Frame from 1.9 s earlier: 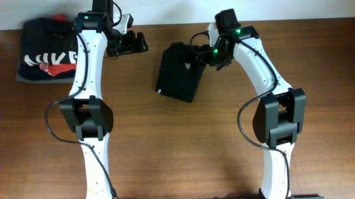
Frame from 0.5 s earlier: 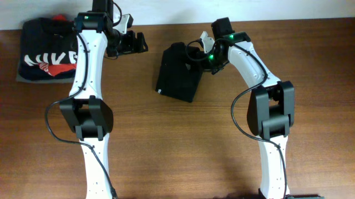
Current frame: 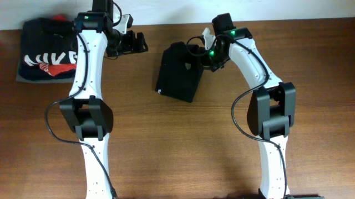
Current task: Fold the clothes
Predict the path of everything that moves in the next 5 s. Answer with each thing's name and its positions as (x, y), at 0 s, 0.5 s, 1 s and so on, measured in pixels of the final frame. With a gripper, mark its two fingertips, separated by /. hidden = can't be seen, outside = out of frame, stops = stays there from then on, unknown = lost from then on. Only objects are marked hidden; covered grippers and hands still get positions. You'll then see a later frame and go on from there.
black folded garment with white tag: (180, 71) (181, 72) (181, 73) (185, 75) (186, 78) stops
robot's left gripper: (125, 53)/(146, 49) (124, 53)/(146, 49) (126, 58)/(147, 55) stops
robot's right gripper: (196, 66)/(196, 66) (197, 68)/(197, 68) (200, 71)/(200, 71) (206, 76)/(206, 77) (204, 89)/(205, 89) (210, 88)/(217, 90) (211, 60)/(212, 60) (186, 44)/(189, 45) (179, 68)/(181, 69) (187, 58)/(188, 59) (167, 71)/(168, 72)

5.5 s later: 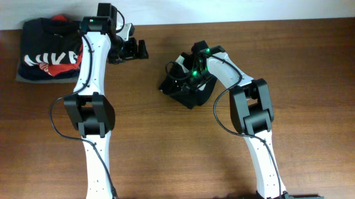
black folded garment with white tag: (188, 80) (188, 80) (188, 80) (188, 80) (188, 80) (188, 80) (189, 80) (193, 83) (199, 86) (192, 78) (171, 55)
robot's left gripper: (125, 61)/(147, 57) (125, 61)/(147, 57) (125, 61)/(147, 56) (125, 60)/(147, 56) (133, 61)/(154, 58) (156, 67)/(172, 68) (166, 69)/(179, 71) (179, 76)/(192, 78) (191, 83)/(191, 83) (190, 76)/(192, 76) (161, 53)/(164, 53)
robot's right gripper: (167, 93)/(168, 93) (171, 72)/(173, 73) (190, 53)/(193, 55) (180, 69)/(182, 72) (185, 45)/(194, 52) (202, 47)/(213, 55) (204, 50)/(214, 55) (204, 51)/(216, 56) (205, 53)/(217, 57) stops

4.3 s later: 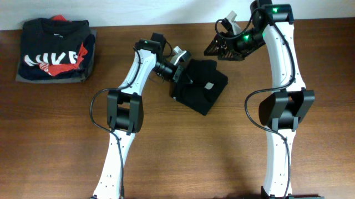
black folded garment with white tag: (200, 87) (180, 64) (153, 44) (121, 25) (110, 15) (82, 17) (53, 25) (51, 27) (47, 29) stops
robot's left gripper: (191, 81)/(192, 82) (174, 59)/(176, 59) (147, 40)/(150, 41) (112, 24)/(115, 24) (96, 8)/(99, 7) (69, 11)/(72, 9) (39, 23)/(41, 19) (41, 40)/(44, 36) (36, 61)/(49, 40) (22, 51)/(38, 28) (5, 16)/(5, 16)

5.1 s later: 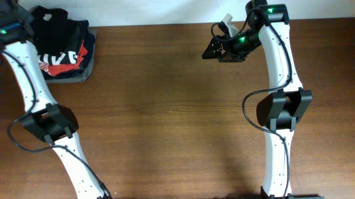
robot's left gripper: (11, 21)/(11, 21) (27, 37)/(27, 37) (40, 16)/(40, 16) (52, 30)/(52, 30) (48, 14)/(57, 9) outside (36, 17)/(77, 7) (76, 37)/(117, 34) (94, 43)/(135, 45) (45, 120)/(89, 109) (78, 131)/(110, 119)
robot's right gripper: (204, 57)/(219, 60) (204, 58)/(219, 61) (204, 58)/(219, 61) (204, 58)/(219, 62) (204, 59)/(220, 62) (205, 60)/(220, 63) (221, 47)/(247, 46) (238, 79)/(269, 76) (246, 86)/(279, 81) (245, 73)/(278, 70) (245, 67)/(279, 66)

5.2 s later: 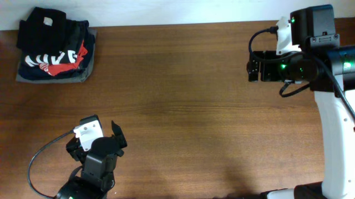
robot's right gripper: (248, 67)/(282, 68) (262, 80)/(297, 86) (274, 83)/(307, 94) (268, 80)/(300, 90) (268, 73)/(300, 83) (255, 76)/(285, 83) (251, 77)/(281, 82) (247, 81)/(278, 80) (241, 100)/(271, 94) (238, 118)/(266, 112) (247, 118)/(276, 115)

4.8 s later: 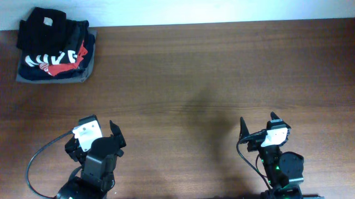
robot's left gripper: (76, 135)/(108, 123) (76, 135)/(108, 123) (76, 135)/(108, 123) (76, 135)/(108, 123) (76, 135)/(108, 123) (86, 132)/(117, 123) (97, 121)/(127, 122) (88, 127)/(119, 127) (88, 123)/(120, 125) (87, 126)/(118, 125) (85, 129)/(115, 125)
robot's right gripper: (243, 117)/(272, 113) (248, 121)/(277, 118) stops

